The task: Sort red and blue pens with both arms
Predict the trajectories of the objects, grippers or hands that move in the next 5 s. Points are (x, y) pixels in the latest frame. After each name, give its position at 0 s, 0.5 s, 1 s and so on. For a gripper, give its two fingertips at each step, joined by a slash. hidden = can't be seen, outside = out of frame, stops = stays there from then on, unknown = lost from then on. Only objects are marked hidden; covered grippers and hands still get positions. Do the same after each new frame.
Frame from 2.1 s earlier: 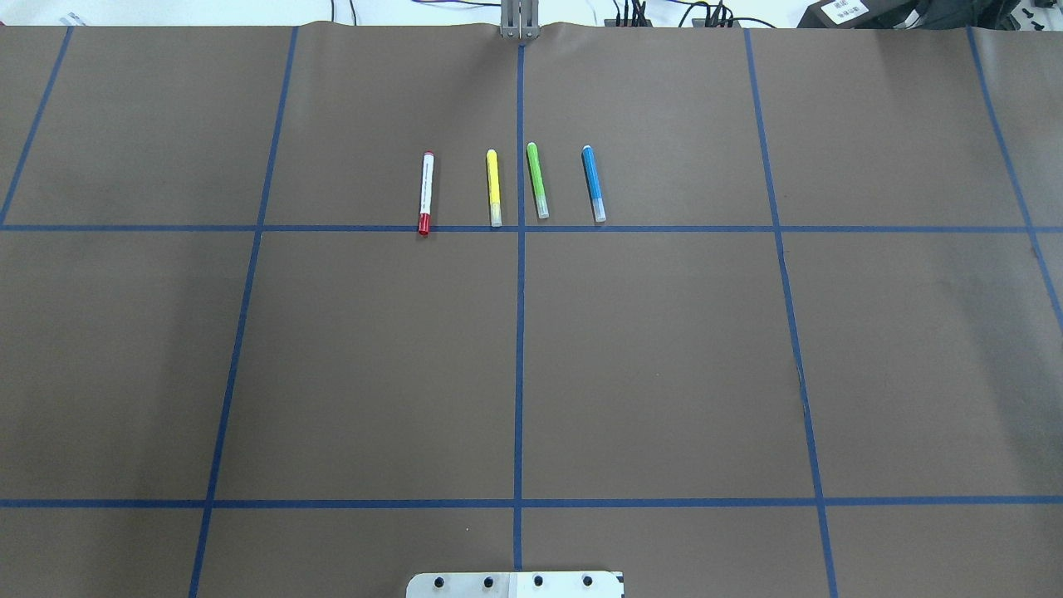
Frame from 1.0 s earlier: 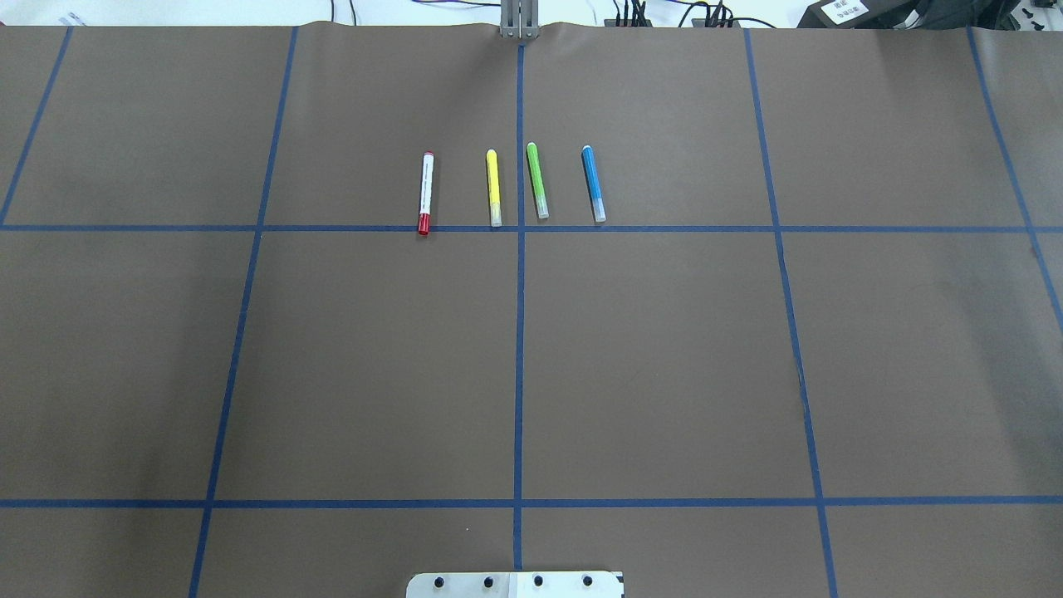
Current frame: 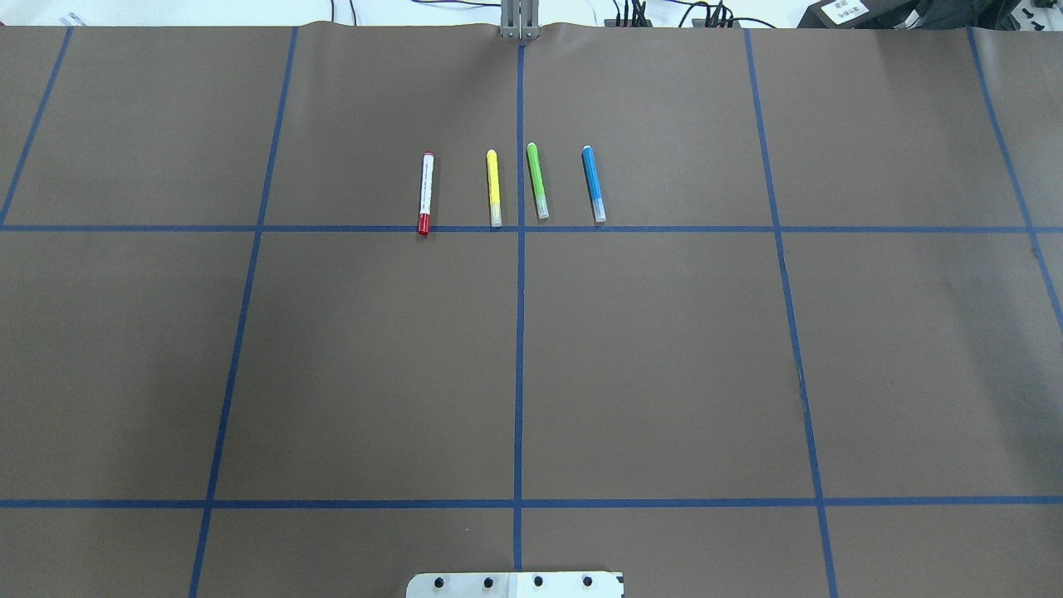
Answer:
robot's left gripper: outside outside/(7, 133) (104, 115)/(166, 119) (254, 130)/(316, 129) (348, 155)/(408, 155) (388, 186)/(442, 186) (398, 201)/(447, 201) (405, 209)/(444, 210) (413, 215)/(442, 215) (419, 216)/(435, 217) (424, 205)/(434, 205)
robot's right gripper: outside outside outside outside (1001, 192)/(1059, 187) (953, 182)/(1009, 177) (936, 180)/(993, 175) (929, 174)/(986, 170) (929, 174)/(985, 169) (929, 175)/(985, 170) (923, 167)/(979, 162)

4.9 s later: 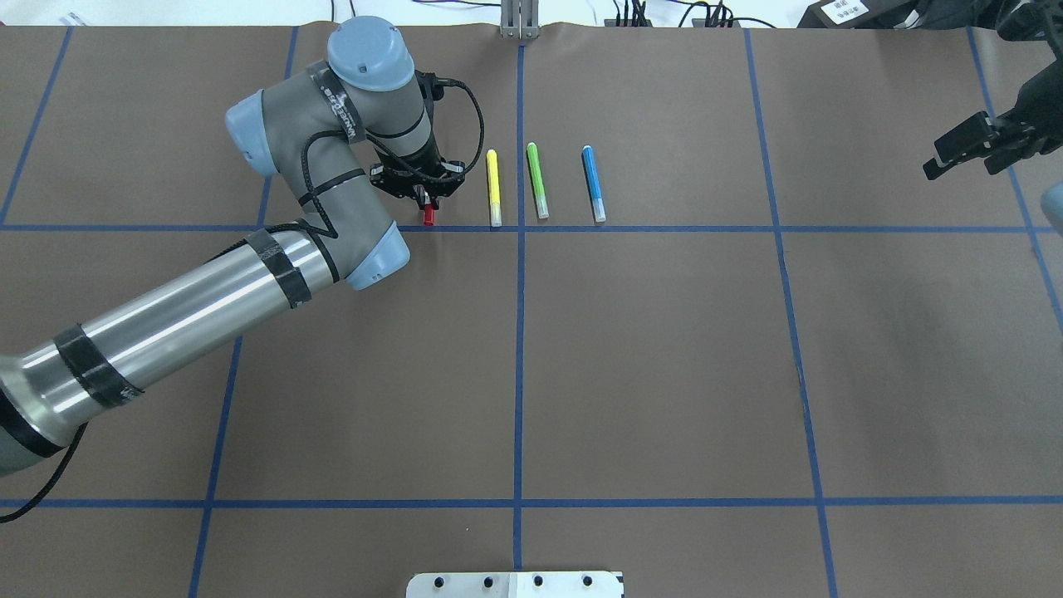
white marker with red cap: (427, 184) (374, 142) (294, 118) (270, 102) (217, 112) (155, 136) (121, 139) (90, 138) (49, 137) (9, 136) hidden
blue pen: (593, 184) (593, 184) (593, 184) (593, 184) (593, 184) (593, 184) (593, 184) (594, 183) (597, 179) (599, 175) (621, 145)
robot's left gripper: (426, 208)/(436, 208) (381, 166)/(392, 165) (307, 143)/(318, 141) (283, 126)/(294, 123) (235, 128)/(247, 126) (169, 157)/(182, 155) (137, 161)/(150, 159) (117, 157)/(131, 156) (111, 155)/(124, 153) (31, 153)/(46, 152) outside
robot's right gripper: (925, 170)/(981, 165) (850, 137)/(909, 138) (716, 143)/(776, 143) (629, 169)/(687, 169) (593, 191)/(650, 188) (584, 203)/(639, 200) (585, 211)/(633, 206) (585, 211)/(622, 208) (592, 210)/(607, 209) (596, 202)/(606, 201) (607, 173)/(617, 172)

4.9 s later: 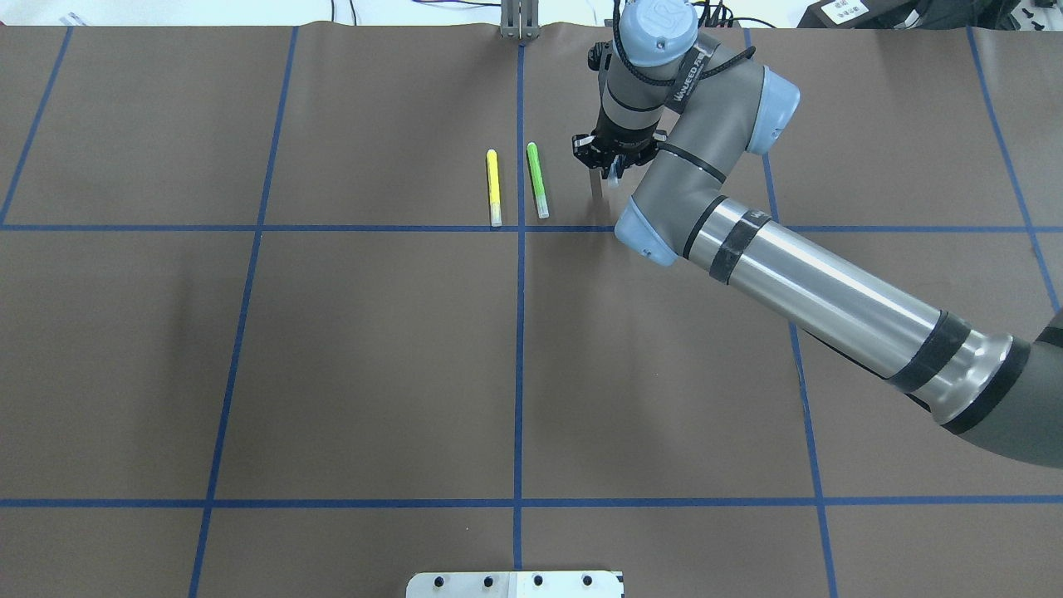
blue pen: (615, 148) (666, 125) (737, 101) (838, 75) (885, 64) (917, 52) (955, 40) (1016, 54) (1060, 81) hidden hidden
robot's right gripper: (604, 177)/(614, 176) (658, 155)/(669, 153) (726, 135)/(737, 132) (830, 108)/(842, 105) (891, 92)/(903, 87) (920, 81)/(931, 76) (956, 68)/(969, 63) (1036, 80)/(1048, 74) outside outside outside

